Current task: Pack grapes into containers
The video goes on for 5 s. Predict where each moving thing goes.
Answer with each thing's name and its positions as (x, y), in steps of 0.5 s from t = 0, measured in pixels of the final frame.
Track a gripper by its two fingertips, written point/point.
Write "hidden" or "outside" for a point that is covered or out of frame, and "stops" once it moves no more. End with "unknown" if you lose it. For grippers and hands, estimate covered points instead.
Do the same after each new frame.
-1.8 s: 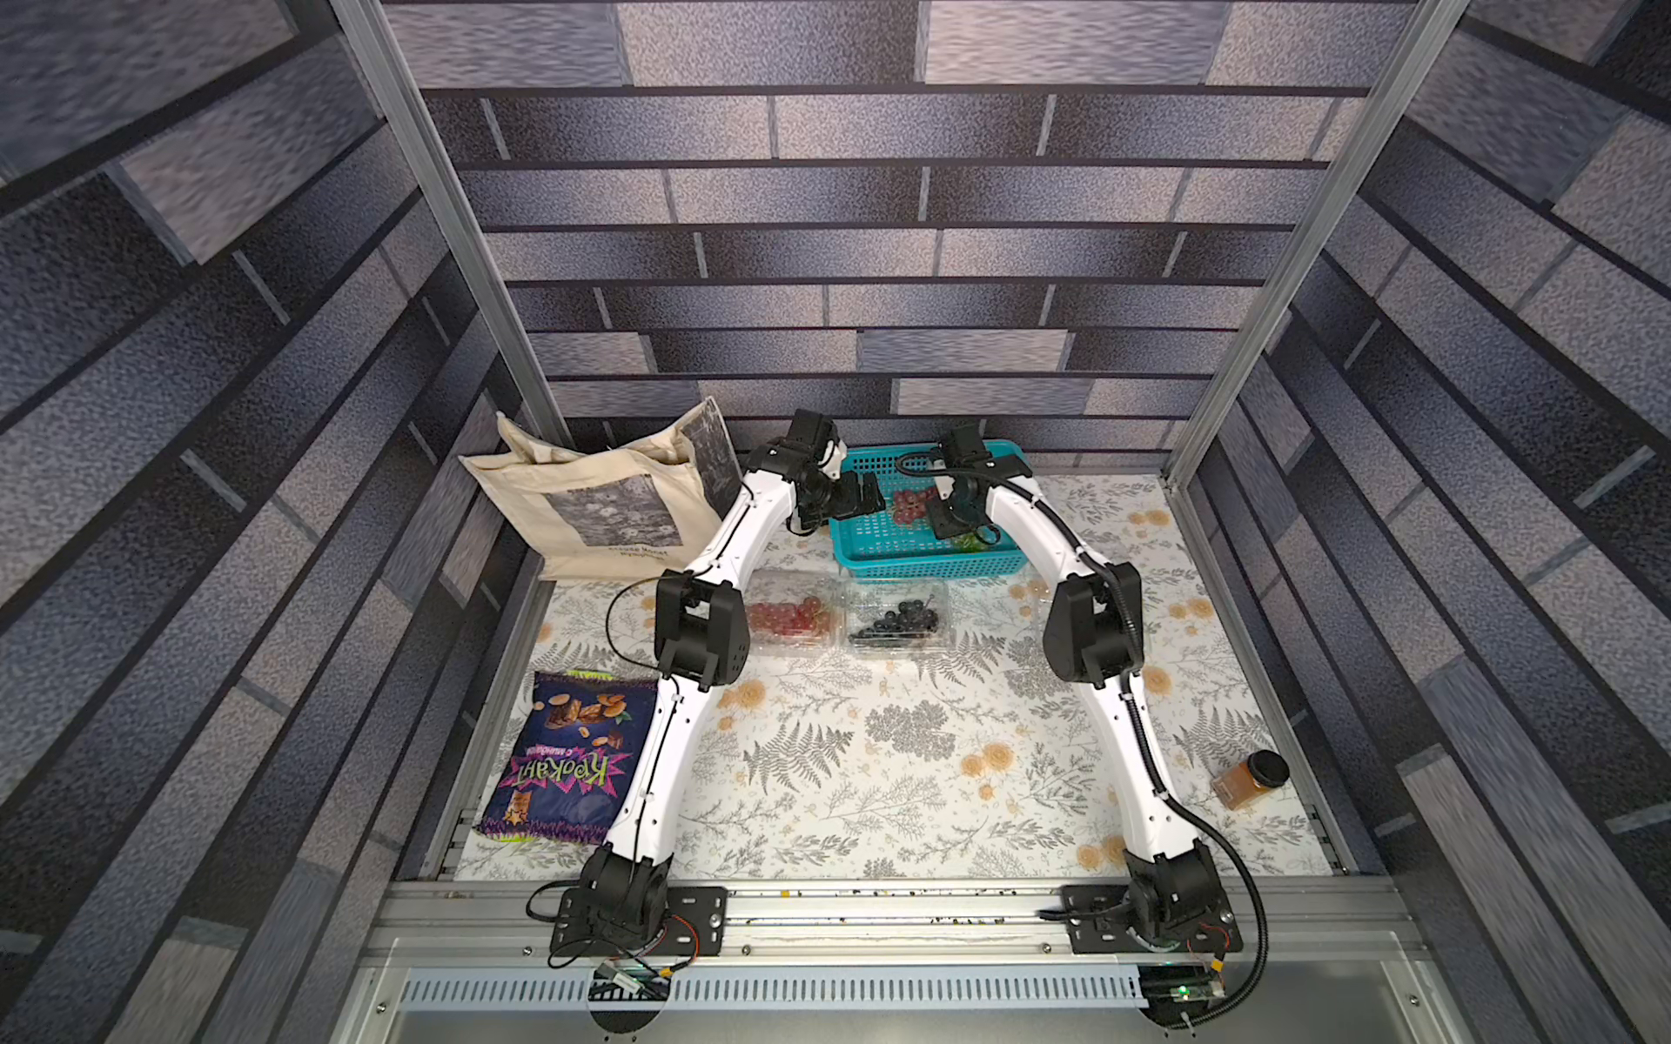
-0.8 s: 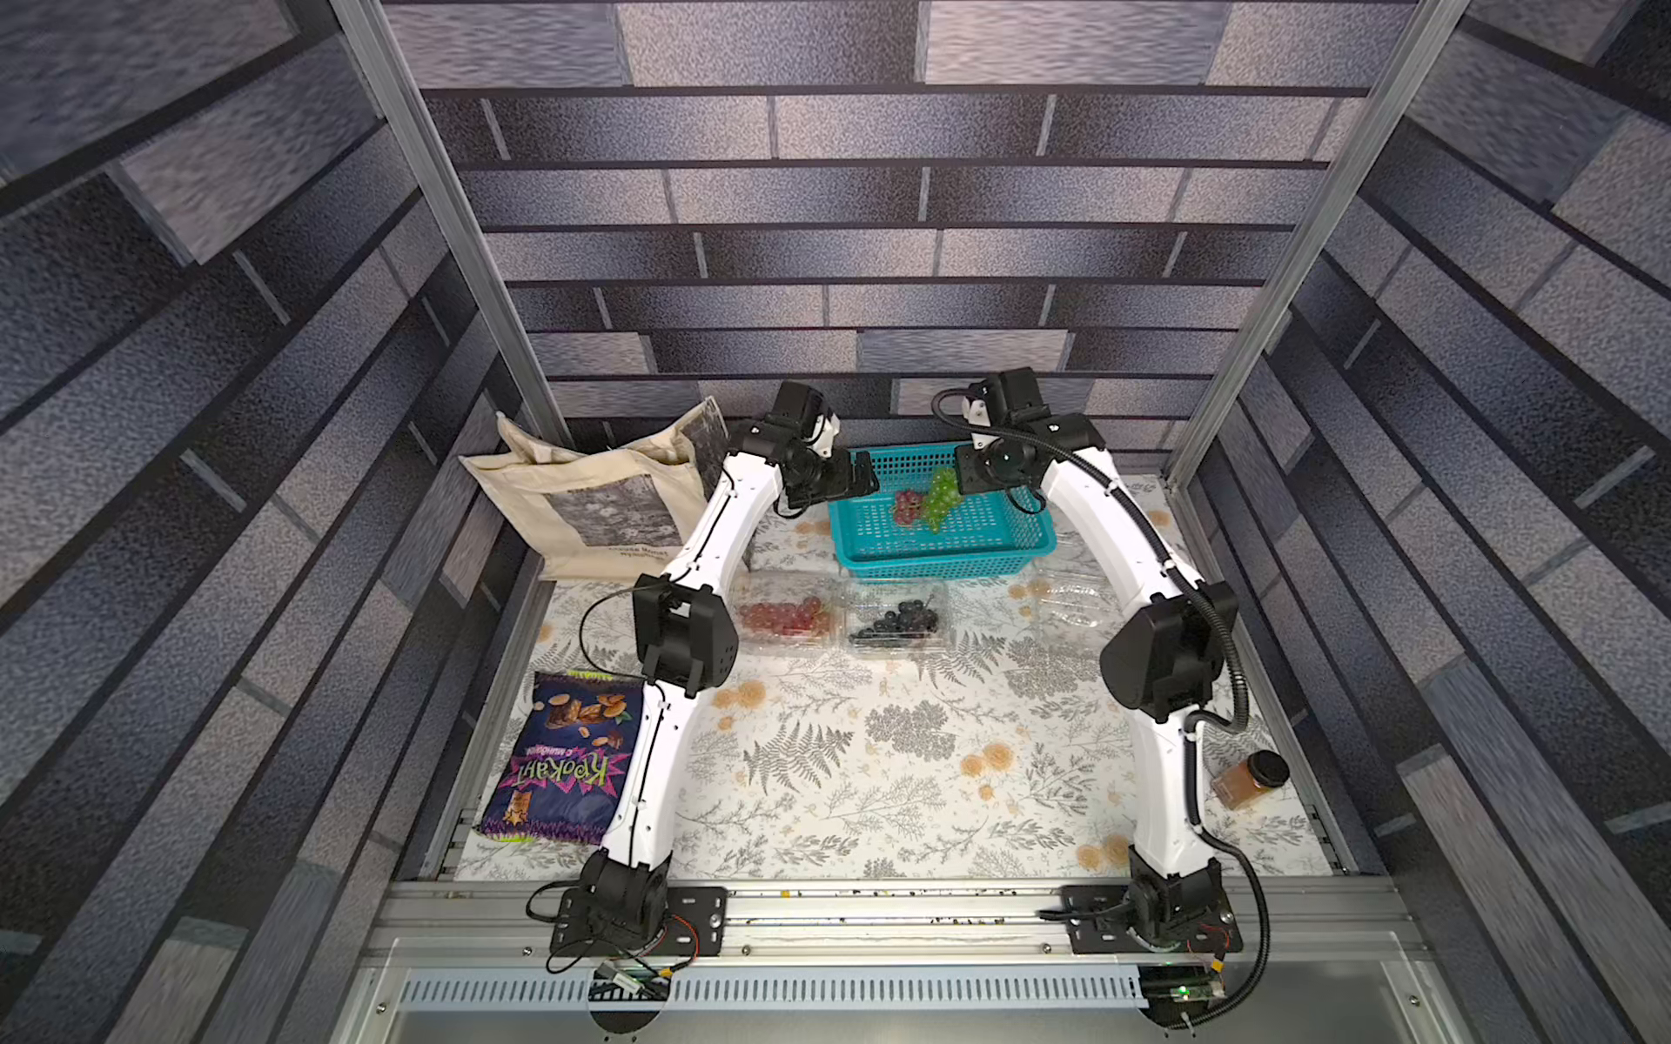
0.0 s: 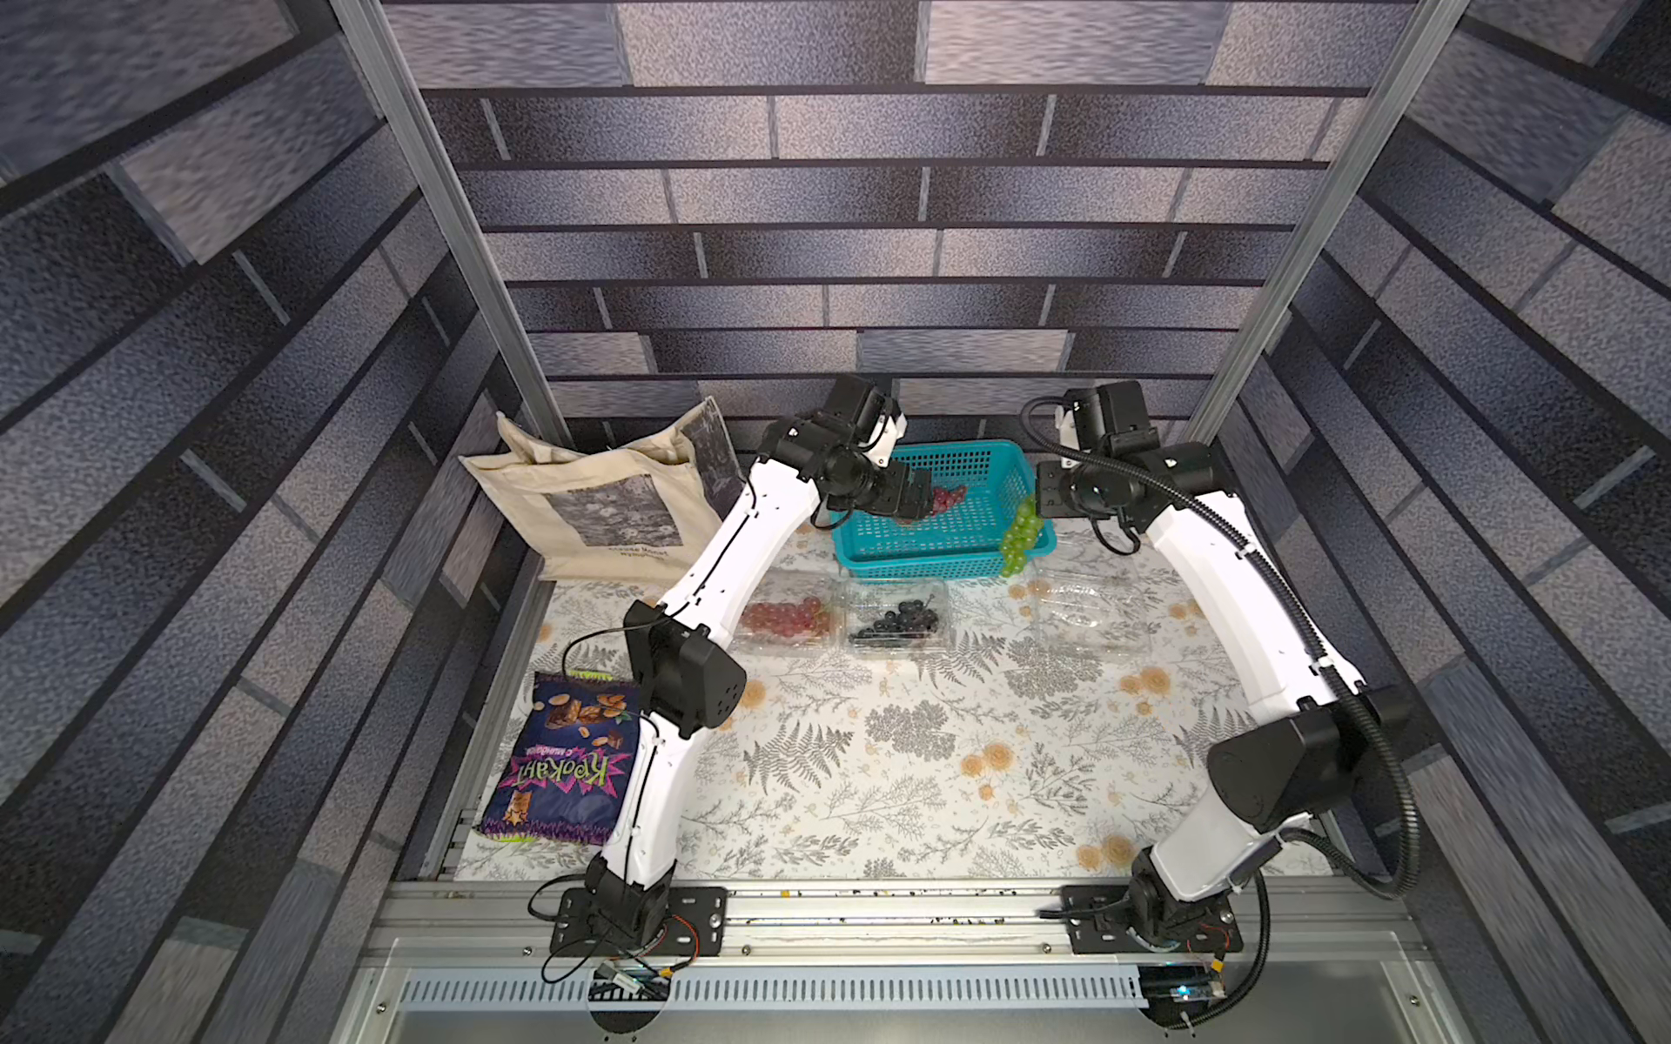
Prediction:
green grape bunch: (1018, 538) (1076, 600) (1083, 621) stops
robot's left gripper: (872, 501)/(932, 508) (923, 561)/(982, 576) (941, 574)/(1000, 589) (942, 576)/(1001, 591) (938, 582)/(997, 596) (940, 580)/(999, 594) (939, 587)/(997, 600) (932, 581)/(990, 592) (882, 548)/(940, 551) (815, 511)/(872, 504) (818, 516)/(873, 510)
robot's right gripper: (1056, 491)/(1057, 491) (1110, 559)/(1111, 559) (1117, 581)/(1119, 581) (1108, 575)/(1109, 576) (1108, 591)/(1109, 591) (1108, 629)/(1109, 629) (1103, 635)/(1104, 636) (1103, 614)/(1124, 627) (1096, 561)/(1151, 598) (995, 473)/(1050, 497) (929, 492)/(980, 508)

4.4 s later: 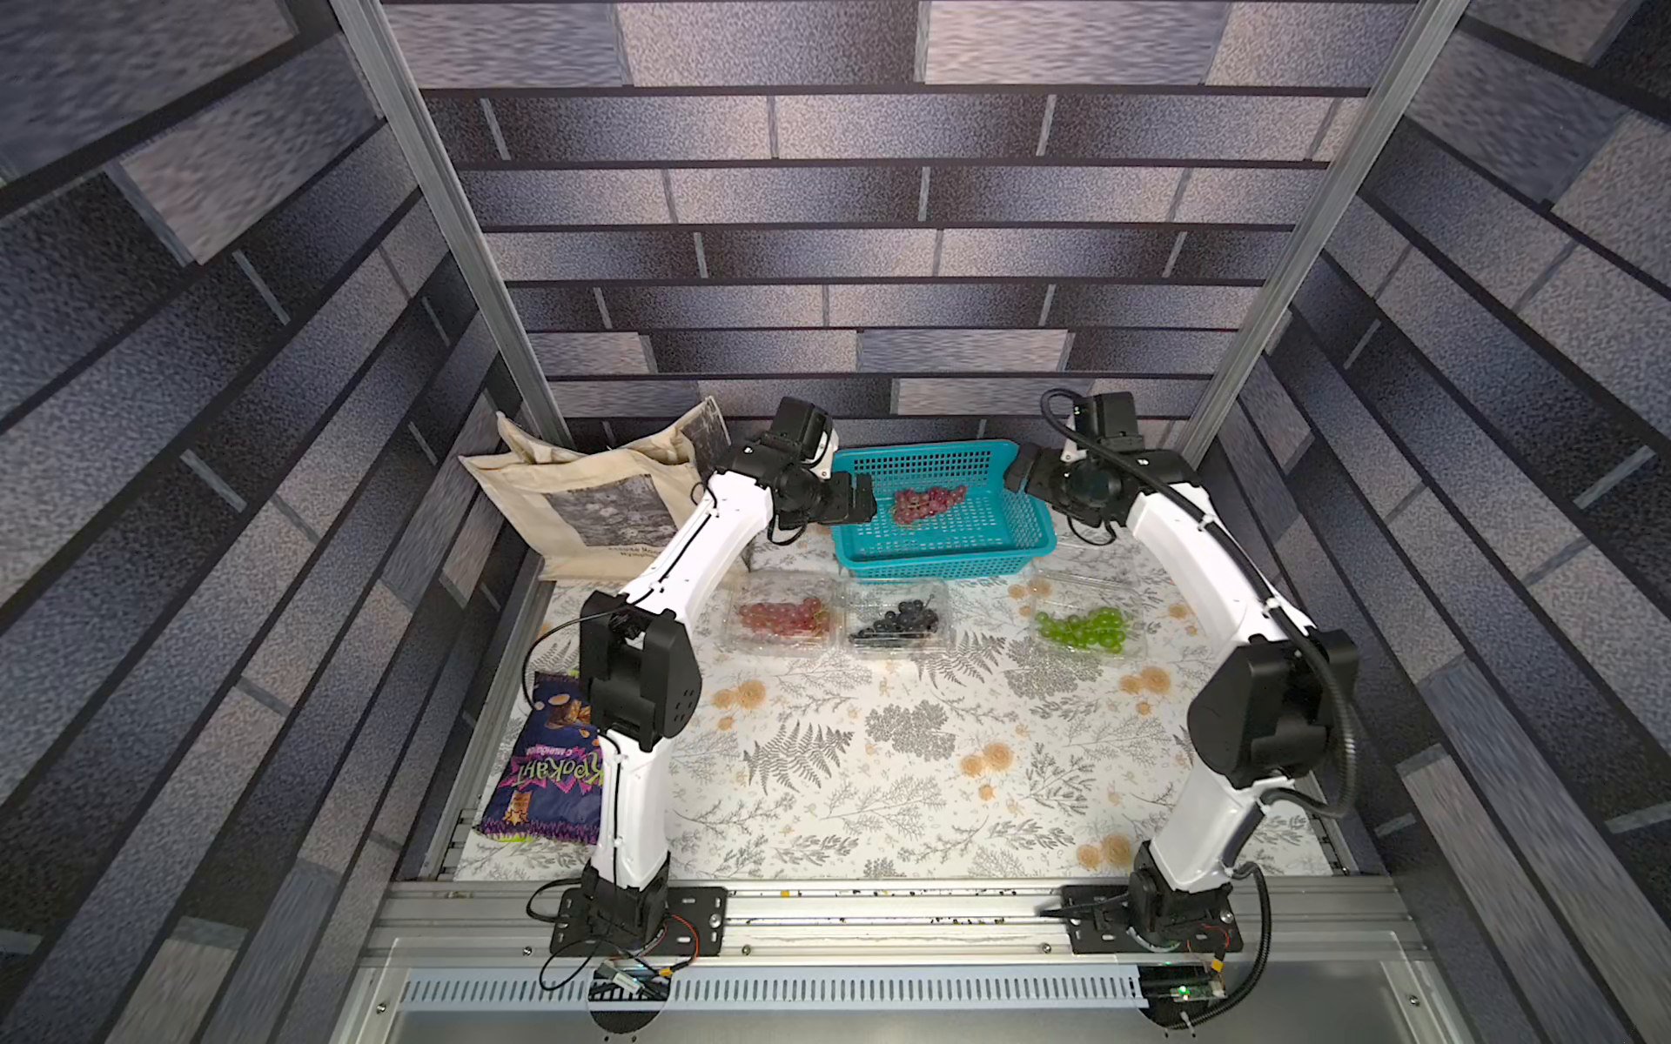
red grape bunch: (927, 504) (927, 504) hidden hidden (927, 504) (943, 501) (945, 499) hidden (950, 506) stops
robot's right gripper: (1011, 473)/(1066, 499) (936, 490)/(987, 507) (900, 501)/(951, 512) (904, 500)/(955, 511) (910, 506)/(961, 518) (949, 499)/(1001, 511) (914, 493)/(967, 498) (907, 520)/(959, 519) (945, 508)/(996, 510) (978, 469)/(1032, 477) (943, 486)/(996, 488)

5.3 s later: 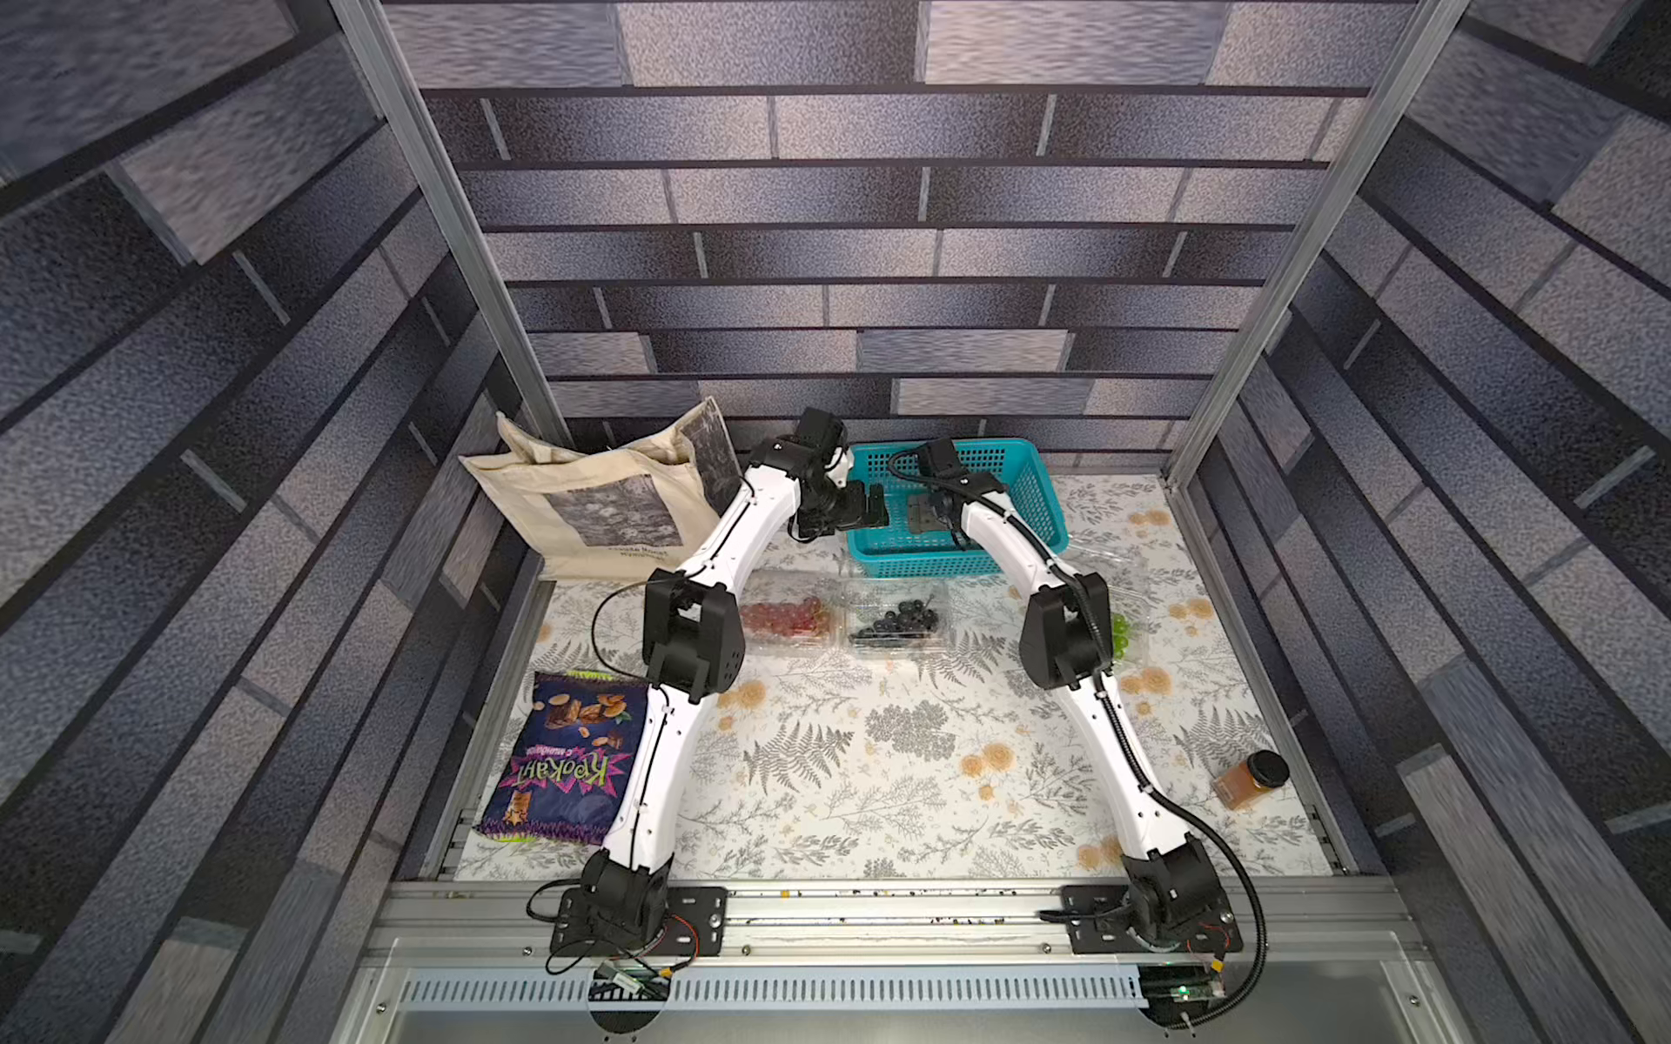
red grape bunch: (943, 514) (958, 517) (987, 512) (990, 512) (990, 513) (990, 514) hidden (1000, 512) (997, 514) hidden hidden
robot's right gripper: (927, 514)/(979, 510) (955, 506)/(1006, 503) (990, 477)/(1044, 478) (986, 476)/(1039, 478) (956, 502)/(1004, 506) (967, 509)/(1013, 516) (975, 514)/(1009, 519) (995, 503)/(1025, 509) (975, 493)/(1002, 502) (974, 514)/(999, 519) (978, 523)/(1005, 523)

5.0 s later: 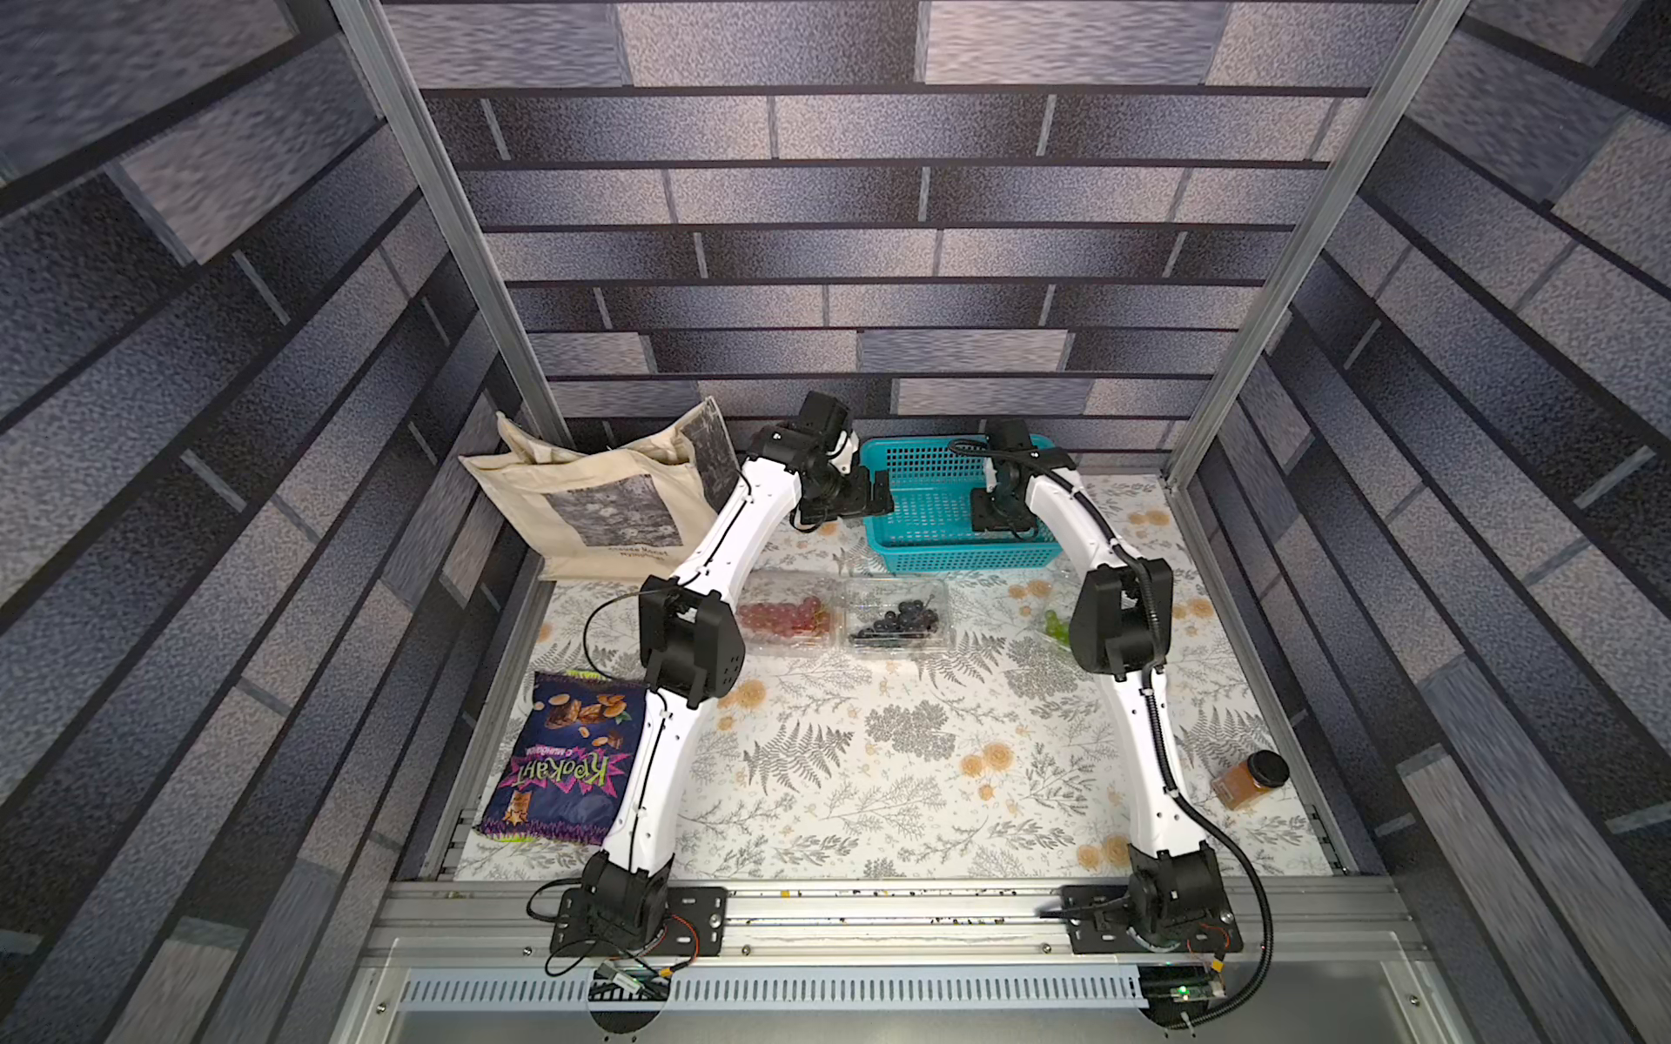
teal plastic basket: (969, 504) (969, 504) (969, 504) (969, 504) (969, 504) (969, 504) (967, 504) (959, 504) (951, 503) (939, 502) (935, 501)
robot's right gripper: (978, 523)/(1005, 523) (976, 529)/(1003, 528) (978, 531)/(993, 531) (968, 536)/(968, 536) (967, 474)/(968, 475) (962, 516)/(987, 516) (971, 537)/(1003, 534) (970, 528)/(1002, 527) (957, 529)/(973, 529) (953, 528)/(954, 528) (943, 503)/(944, 503)

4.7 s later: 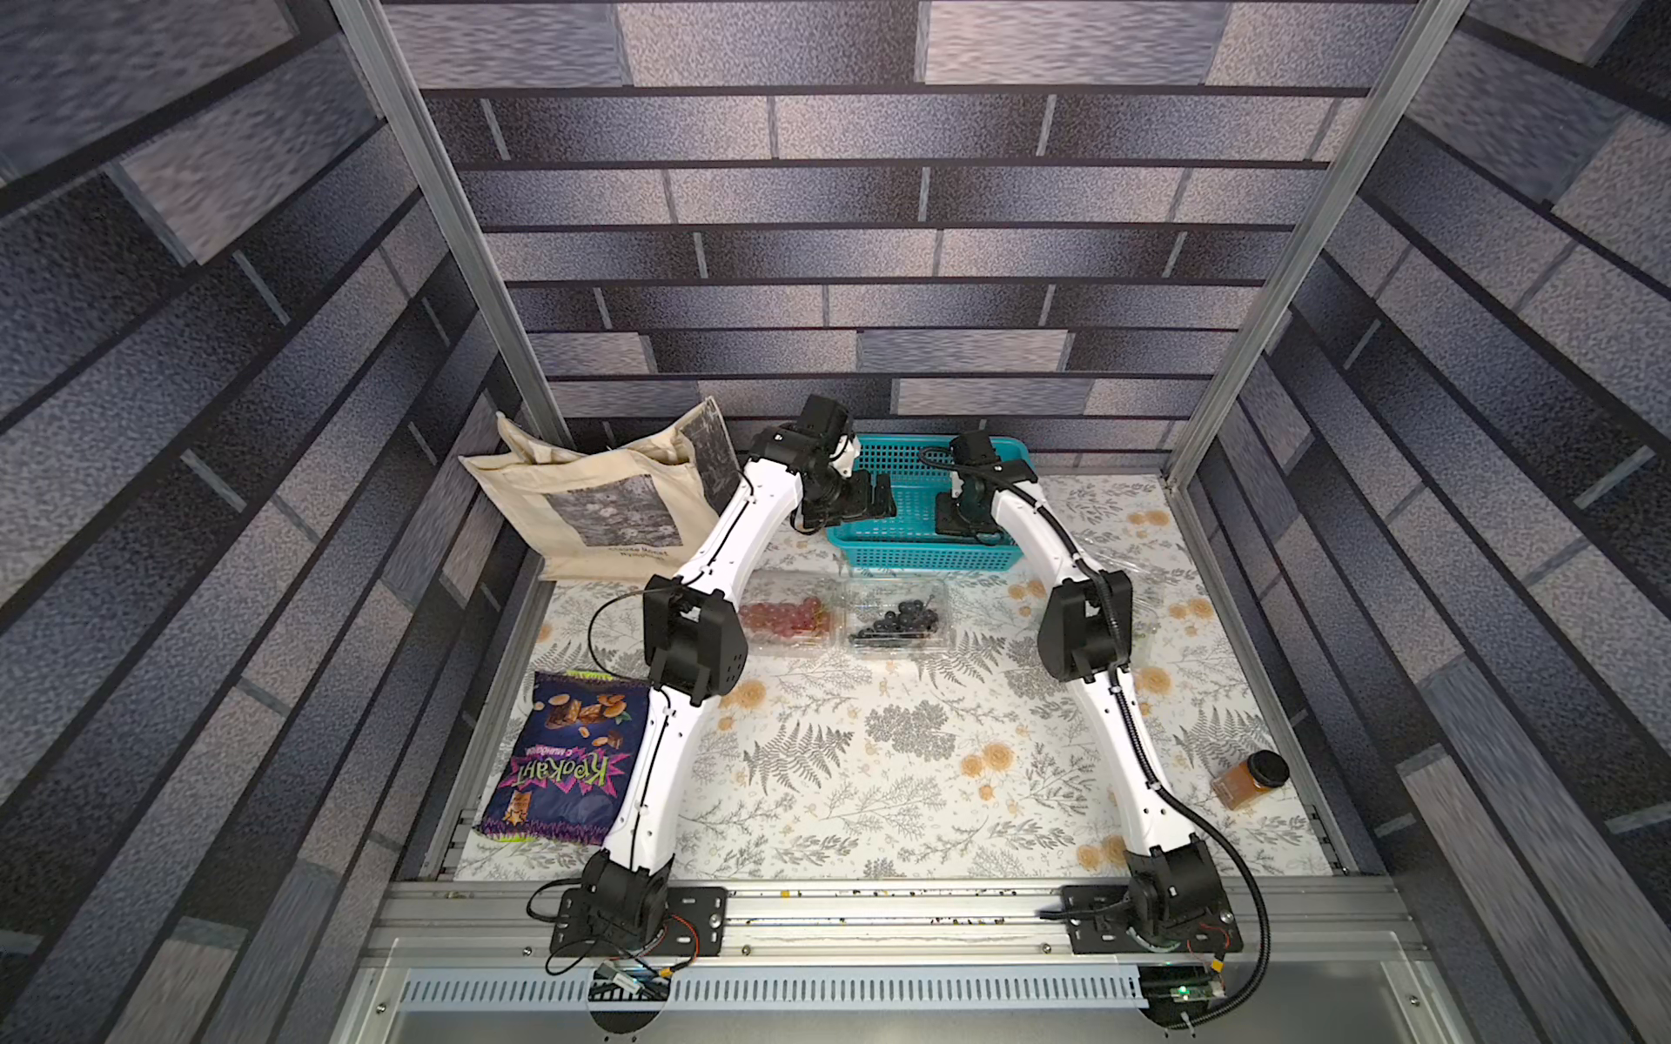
red grape bunch: hidden (953, 499) (956, 499) (958, 472) (1027, 514) (1063, 582) (1072, 601) (1071, 601) (1086, 629) stops
robot's left gripper: (841, 521)/(894, 512) (840, 521)/(894, 512) (839, 520)/(893, 512) (822, 507)/(878, 499) (858, 502)/(919, 502) (896, 552)/(954, 552) (921, 573)/(979, 579) (915, 581)/(975, 588) (916, 597)/(976, 605) stops
robot's right gripper: (949, 526)/(950, 527) (947, 476)/(948, 476) (954, 467)/(955, 468) (988, 421)/(989, 421) (1058, 464)/(1059, 464) (1089, 535)/(1090, 535) (1103, 544)/(1104, 544) (1099, 566)/(1100, 566) (1112, 602)/(1113, 603) (1108, 628)/(1109, 629) (1105, 629)/(1108, 631)

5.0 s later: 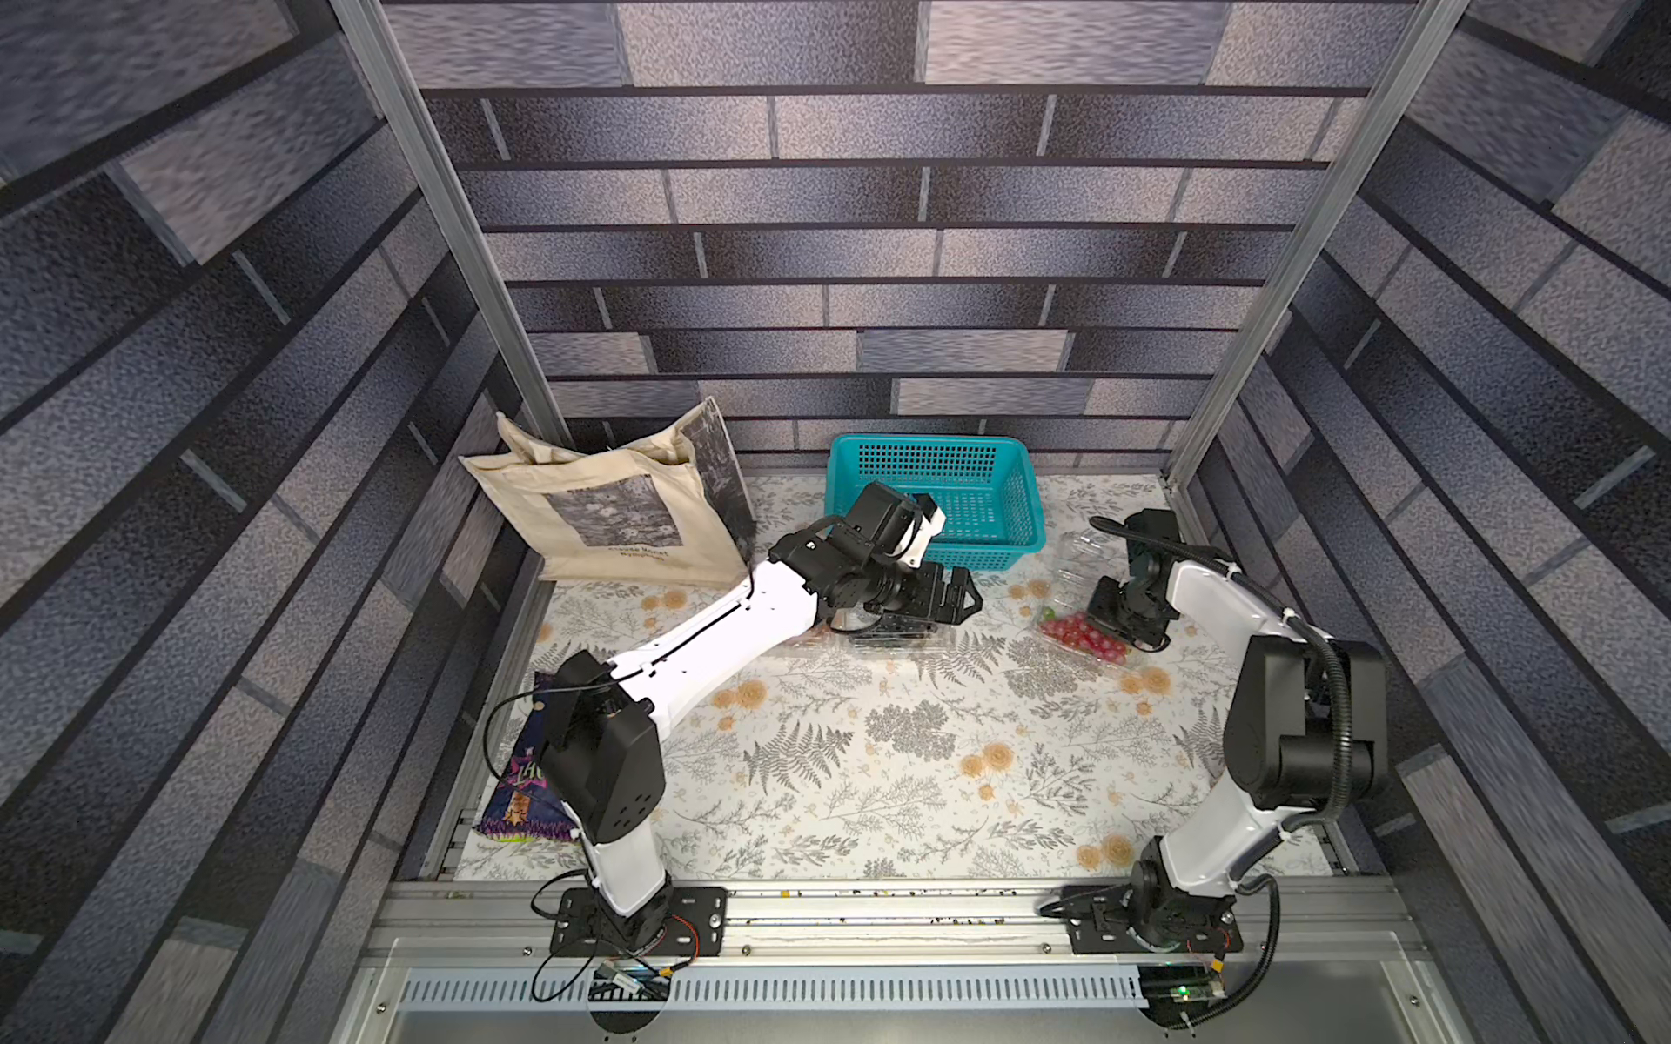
robot's right gripper: (1105, 629)/(1108, 631) (1105, 602)/(1136, 618) (1108, 581)/(1169, 615) (1171, 584)/(1221, 633) (1148, 572)/(1190, 618) (1130, 559)/(1163, 605) (1118, 554)/(1147, 600) (1120, 534)/(1146, 579) (1114, 531)/(1139, 573) (1125, 561)/(1155, 595) (1113, 566)/(1135, 581)

